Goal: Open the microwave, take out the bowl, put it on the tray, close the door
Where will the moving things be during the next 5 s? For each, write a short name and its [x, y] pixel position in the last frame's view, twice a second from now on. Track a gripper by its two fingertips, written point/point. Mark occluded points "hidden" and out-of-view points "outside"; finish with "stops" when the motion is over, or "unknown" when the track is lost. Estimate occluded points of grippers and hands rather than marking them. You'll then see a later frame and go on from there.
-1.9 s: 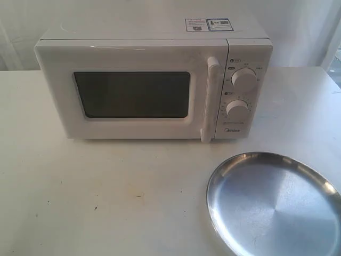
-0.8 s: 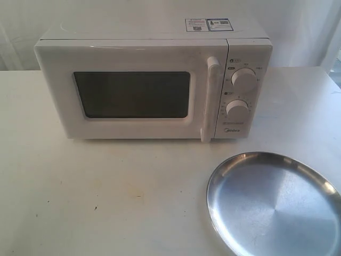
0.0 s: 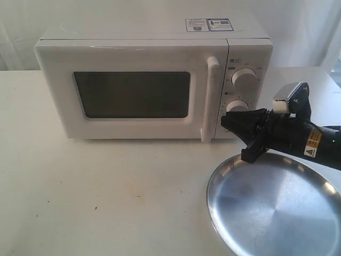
white microwave door: [135, 90] [135, 90] [135, 90] [135, 93] [133, 102] [131, 111] [132, 111] [121, 124] [91, 148] [50, 153] [40, 153]
black robot gripper: [222, 122]/[226, 115] [201, 113]/[216, 102] [204, 111]/[215, 102] [202, 117]/[212, 109] [194, 135]/[205, 125] [185, 154]/[198, 142] [182, 161]/[200, 142] [203, 203]/[208, 195] [205, 149]/[206, 144] [174, 108]/[176, 104] [157, 95]/[161, 91]

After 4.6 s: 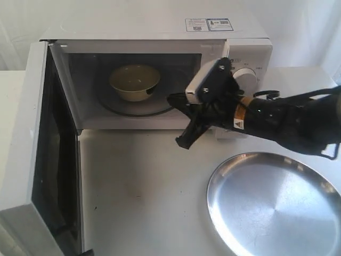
white microwave door: [42, 154] [40, 153] [38, 152] [36, 151] stops
cream bowl: [135, 83] [137, 81] [138, 78] [155, 83] [211, 106] hidden hidden [288, 197] stops
black robot gripper: [168, 100]/[170, 97] [154, 94]/[158, 89] [140, 88]/[146, 82] [141, 86]/[148, 80] [196, 112]/[203, 108] [236, 170]/[243, 166] [206, 187]/[229, 173] [112, 166]/[128, 152] [26, 156]/[29, 145] [0, 153]/[0, 135] [0, 143]/[0, 128]

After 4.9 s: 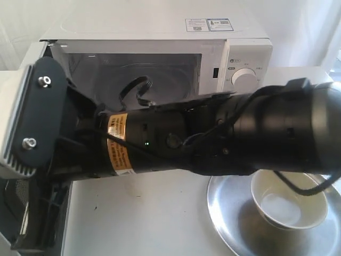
white microwave door: [35, 150] [35, 150] [35, 150] [35, 150] [67, 138] [99, 125] [131, 112] [134, 99] [135, 95] [135, 91] [135, 90]
black robot gripper: [0, 147]/[0, 131] [0, 131]/[0, 116] [0, 115]/[0, 100] [0, 99]/[0, 85] [40, 98]/[42, 87] [80, 97]/[84, 90] [120, 96]/[126, 92] [139, 91]/[145, 87] [141, 86]/[148, 82] [154, 79]/[159, 76] [119, 90]/[125, 84]

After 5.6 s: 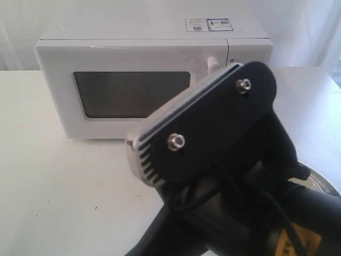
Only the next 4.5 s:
black robot gripper: [168, 195]/[176, 186] [198, 115]/[199, 103] outside outside outside outside outside outside outside outside

